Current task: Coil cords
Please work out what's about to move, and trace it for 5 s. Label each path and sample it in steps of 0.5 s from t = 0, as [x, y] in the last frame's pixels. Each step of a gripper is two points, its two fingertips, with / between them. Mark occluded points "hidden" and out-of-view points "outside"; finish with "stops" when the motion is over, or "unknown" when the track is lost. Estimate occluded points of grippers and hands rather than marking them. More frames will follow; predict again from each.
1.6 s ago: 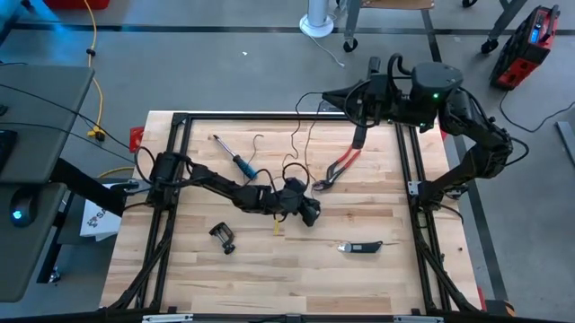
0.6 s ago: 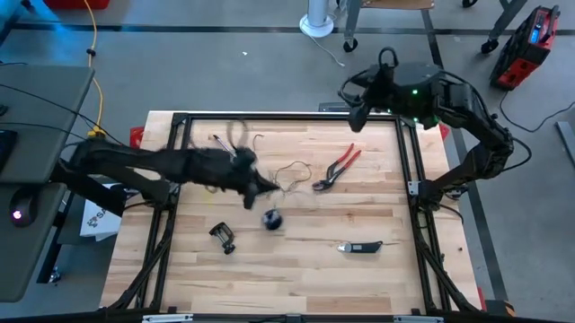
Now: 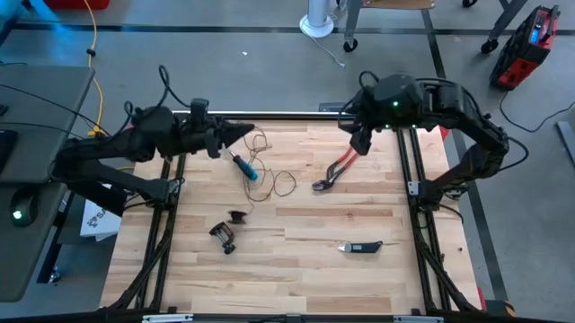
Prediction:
black cord spool: [237, 217] [242, 207] [247, 199] [250, 201] [252, 202] [252, 202] [260, 205] [280, 199] [286, 192] [310, 216] [325, 223]
thin brown cord: [265, 173] [271, 169] [276, 165] [276, 162] [276, 160] [275, 159] [272, 156] [260, 156] [273, 163] [288, 171] [296, 167]
robot's left gripper: [254, 125]/[254, 125] [275, 117]/[275, 117] [296, 99]/[296, 99] [298, 94]/[298, 94] [295, 94]/[295, 94] [295, 94]/[295, 94] [284, 84]/[284, 84] [243, 69]/[244, 76] [238, 90]/[245, 99] [261, 137]/[269, 144] [274, 183]/[281, 189]
robot's right gripper: [339, 128]/[345, 114] [326, 173]/[330, 161] [296, 205]/[300, 196] [269, 200]/[275, 192] [261, 193]/[267, 186] [262, 189]/[268, 183] [271, 184]/[271, 184] [280, 172]/[280, 172] [306, 142]/[306, 142] [334, 118]/[334, 118] [339, 87]/[339, 87]

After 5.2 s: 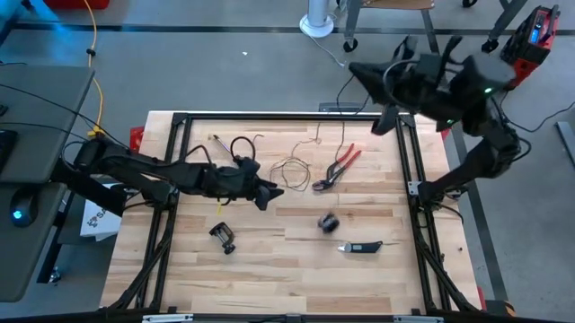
black cord spool: [329, 223] [319, 203] [309, 183] [303, 171] [303, 171] [303, 171] [303, 171] [303, 171] [303, 171] [301, 168] [280, 166]
thin brown cord: [298, 163] [296, 167] [293, 170] [292, 174] [291, 178] [293, 179] [293, 179] [293, 179] [293, 179] stops
robot's left gripper: [276, 185]/[282, 191] [280, 176]/[286, 181] [264, 183]/[271, 190] [253, 182]/[260, 190] [259, 171]/[267, 178] [290, 169]/[297, 168] [289, 169]/[296, 167] [288, 170]/[295, 168] [292, 170]/[297, 168] [300, 159]/[300, 159] [264, 158]/[264, 158]
robot's right gripper: [350, 64]/[350, 64] [344, 63]/[344, 63] [337, 102]/[342, 92] [348, 131]/[359, 120] [349, 174]/[360, 166] [349, 189]/[358, 186] [350, 193]/[359, 189] [350, 193]/[359, 188] [350, 193]/[359, 188] [347, 192]/[355, 187] [327, 182]/[329, 175]

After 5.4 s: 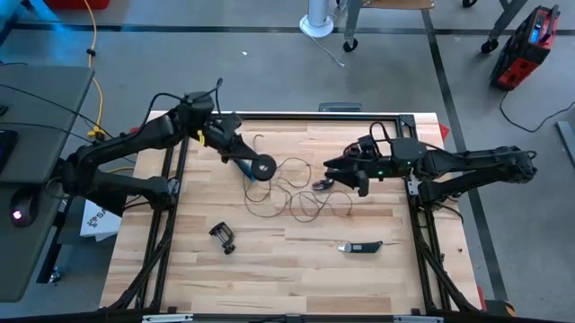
black cord spool: [263, 167] [251, 128] [249, 90] [271, 139] [286, 102] [294, 120] [283, 124] [278, 118] [276, 113] [274, 108] [274, 105]
robot's left gripper: [257, 160]/[257, 160] [262, 120]/[262, 120] [236, 101]/[236, 101] [260, 134]/[260, 134] [271, 100]/[271, 100] [283, 119]/[283, 119] [267, 121]/[267, 121] [258, 118]/[258, 118] [258, 113]/[258, 113] [258, 108]/[258, 108] [258, 107]/[258, 107]
robot's right gripper: [324, 173]/[323, 164] [317, 175]/[317, 166] [318, 170]/[317, 162] [318, 169]/[317, 161] [317, 159]/[315, 151] [309, 159]/[308, 145] [284, 146]/[287, 129] [274, 146]/[277, 130] [267, 144]/[270, 132] [269, 142]/[270, 135] [270, 140]/[270, 139]

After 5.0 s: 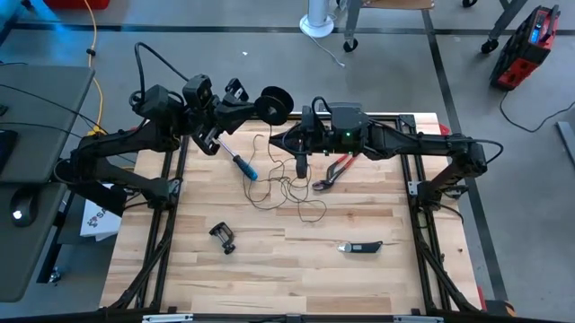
black cord spool: [274, 105] [275, 104] [274, 103] [254, 112] [255, 131] [266, 154] [294, 159] [302, 139] [293, 114] [282, 99] [276, 99]
robot's left gripper: [258, 107]/[258, 107] [258, 103]/[258, 103] [260, 105]/[260, 105] [241, 112]/[241, 112] [244, 130]/[244, 130] [254, 148]/[254, 148] [285, 154]/[285, 154] [291, 131]/[291, 131] [284, 109]/[284, 109] [262, 96]/[262, 96] [259, 96]/[259, 96]
robot's right gripper: [270, 140]/[270, 139] [270, 141]/[270, 141] [278, 155]/[278, 155] [293, 150]/[293, 150] [294, 146]/[294, 146] [300, 128]/[300, 128] [296, 123]/[296, 123] [290, 134]/[290, 134] [285, 139]/[285, 139] [286, 139]/[286, 138] [278, 144]/[282, 128]

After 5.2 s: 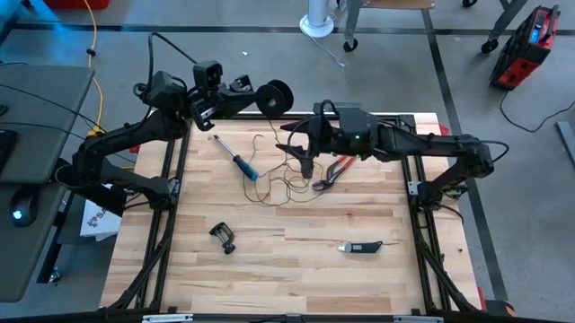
black cord spool: [274, 99] [276, 99] [272, 98] [266, 96] [261, 95] [257, 114] [274, 143] [297, 147] [297, 128] [285, 104] [263, 91]
robot's left gripper: [259, 96]/[259, 96] [260, 97]/[260, 97] [260, 95]/[260, 95] [252, 84]/[252, 84] [250, 93]/[250, 93] [242, 109]/[242, 109] [265, 140]/[265, 140] [289, 141]/[289, 141] [289, 122]/[289, 122] [269, 91]/[269, 91] [246, 87]/[246, 87]
robot's right gripper: [276, 146]/[280, 130] [273, 144]/[277, 132] [275, 140]/[275, 139] [282, 150]/[282, 150] [298, 149]/[298, 149] [306, 141]/[306, 141] [305, 124]/[305, 124] [299, 124]/[299, 124] [281, 138]/[281, 138] [281, 148]/[281, 148] [286, 145]/[286, 145]

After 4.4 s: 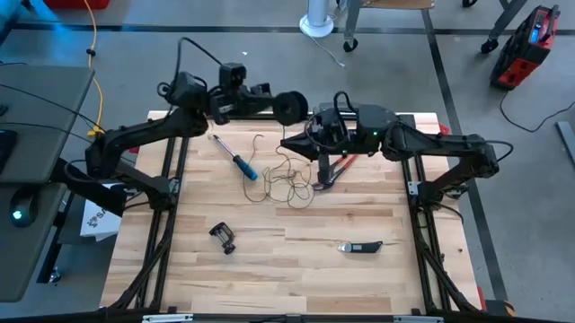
black cord spool: [290, 108] [264, 91] [256, 94] [258, 94] [259, 93] [259, 93] [259, 93] [259, 93] [259, 91] [260, 88] [256, 94]
robot's left gripper: [275, 98]/[275, 98] [249, 85]/[249, 85] [242, 88]/[242, 88] [244, 87]/[244, 87] [244, 87]/[244, 87] [244, 87]/[244, 87] [244, 87]/[244, 87] [244, 87]/[244, 87] [244, 85]/[244, 85] [245, 78]/[245, 78] [242, 89]/[242, 89]
robot's right gripper: [281, 146]/[281, 146] [284, 150]/[284, 150] [292, 147]/[295, 136] [275, 155]/[278, 139] [267, 147]/[272, 133] [267, 144]/[270, 135] [267, 143]/[270, 135] [267, 141]/[269, 137] [268, 143]/[268, 142] [284, 152]/[284, 152] [300, 143]/[300, 143]

